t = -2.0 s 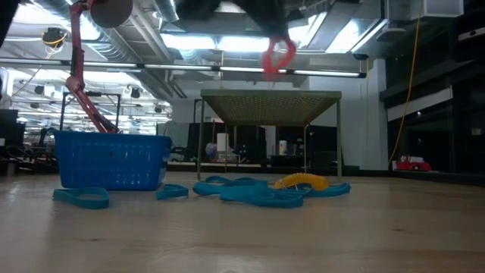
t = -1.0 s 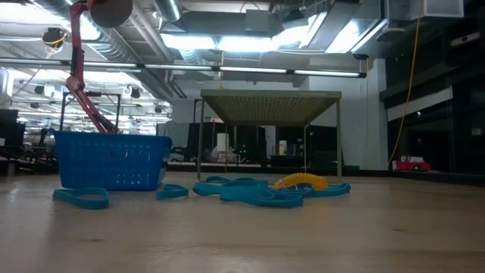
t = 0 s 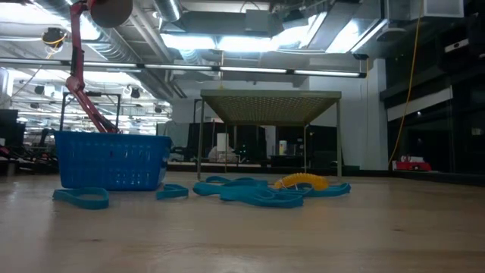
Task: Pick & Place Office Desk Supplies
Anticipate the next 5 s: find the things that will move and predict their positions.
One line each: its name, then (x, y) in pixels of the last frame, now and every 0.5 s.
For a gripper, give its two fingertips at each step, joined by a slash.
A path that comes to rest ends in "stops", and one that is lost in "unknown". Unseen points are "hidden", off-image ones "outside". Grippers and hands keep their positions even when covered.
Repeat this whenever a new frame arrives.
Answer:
yellow spiral wristband: (302, 182) (302, 182) (302, 182) (302, 182) (302, 182) (302, 182) (304, 177) (318, 150) (332, 124) (343, 103) hidden
left gripper: outside outside outside (311, 74)/(321, 59) (313, 104)/(322, 94) (313, 150)/(321, 145) (312, 174)/(317, 171) (325, 145)/(329, 142) (337, 115)/(342, 112) (346, 92)/(352, 89) outside

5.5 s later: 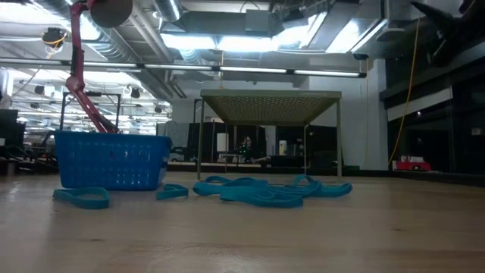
teal rubber band: (82, 198) (82, 198) (82, 198) (82, 198) (82, 198) (82, 198) (82, 198) (82, 198) (82, 198) (81, 199) (192, 98)
left gripper: outside outside outside outside outside outside (136, 68)/(168, 53) (77, 153)/(113, 159) (58, 190)/(98, 193) (76, 206)/(83, 206) (185, 93)/(193, 92)
right gripper: (411, 3)/(432, 0) (407, 15)/(422, 4) (403, 28)/(413, 9) (400, 34)/(407, 10) (401, 32)/(408, 8) (401, 31)/(408, 6) (401, 30)/(409, 5) (401, 30)/(410, 5) (402, 30)/(411, 5) (399, 33)/(409, 8) (399, 34)/(409, 8)

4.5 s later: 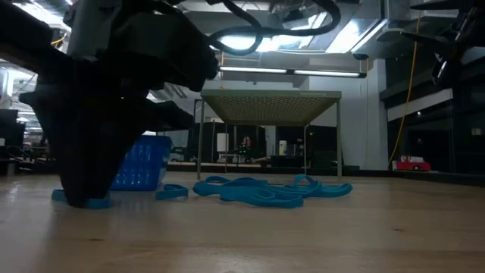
teal rubber band: (81, 199) (192, 98) (185, 85) (149, 95) (112, 105) hidden hidden hidden hidden hidden hidden
left gripper: (76, 206)/(83, 206) (185, 93)/(193, 92) (178, 80)/(185, 79) (141, 93)/(149, 92) (104, 106)/(112, 104) (97, 120)/(112, 117) (143, 69)/(166, 62) (180, 56)/(208, 52) (165, 109)/(195, 108) (151, 162)/(182, 163) (161, 176)/(185, 177)
right gripper: (399, 33)/(409, 8) (399, 34)/(409, 8) (399, 36)/(409, 10) (399, 37)/(408, 12) (399, 39)/(407, 15) (397, 45)/(404, 21) (397, 47)/(404, 23) (397, 46)/(405, 23) (398, 43)/(406, 19) (399, 40)/(408, 16) (399, 40)/(408, 16)

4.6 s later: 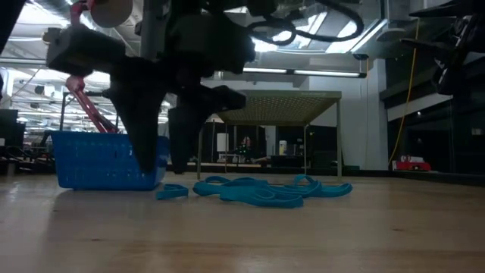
teal rubber band: (173, 192) (177, 191) (182, 191) (207, 166) (314, 41) (251, 28) (198, 58) (159, 94) (120, 129) hidden hidden
teal rubber band: (230, 190) (234, 190) (239, 190) (246, 190) (264, 193) stops
left gripper: (148, 172)/(179, 174) (164, 178)/(186, 178) (181, 183)/(194, 183) (212, 164)/(218, 163) (304, 48)/(310, 46) (235, 33)/(242, 30) (183, 64)/(190, 61) (146, 99)/(153, 97) (108, 134)/(115, 133) (149, 98)/(155, 85) (190, 61)/(195, 37)

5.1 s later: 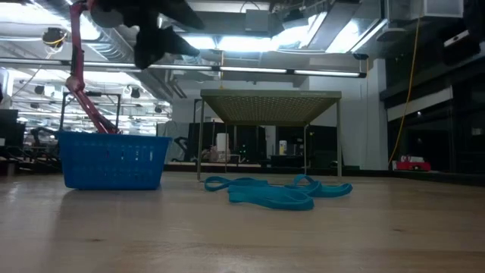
teal rubber band: (268, 193) (268, 193) (268, 193) (268, 193) (267, 193) (267, 193) (266, 193) (264, 193) (261, 193) (261, 194) (258, 170)
left gripper: (199, 54)/(203, 27) (241, 62)/(249, 36) (243, 92)/(254, 72) (229, 134)/(241, 120) (232, 160)/(244, 150) (240, 178)/(253, 172) (243, 186)/(255, 184) (236, 182)/(248, 180) (229, 177)/(240, 175) (225, 194)/(237, 190) (222, 165)/(228, 164)

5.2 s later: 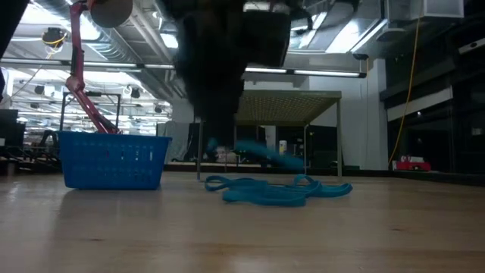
teal rubber band: (256, 153) (235, 91) (155, 55) hidden hidden hidden hidden hidden hidden hidden hidden
teal rubber band: (264, 199) (264, 199) (264, 199) (264, 199) (264, 199) (264, 199) (264, 199) (264, 199) (265, 199) (266, 199) (310, 103)
left gripper: (221, 146)/(226, 144) (208, 89)/(214, 86) (154, 58)/(160, 55) (151, 66)/(154, 56) (147, 75)/(149, 57) (167, 75)/(168, 49) (260, 103)/(270, 86) (288, 157)/(301, 146) (286, 184)/(297, 176) (281, 199)/(288, 195) (313, 100)/(319, 96)

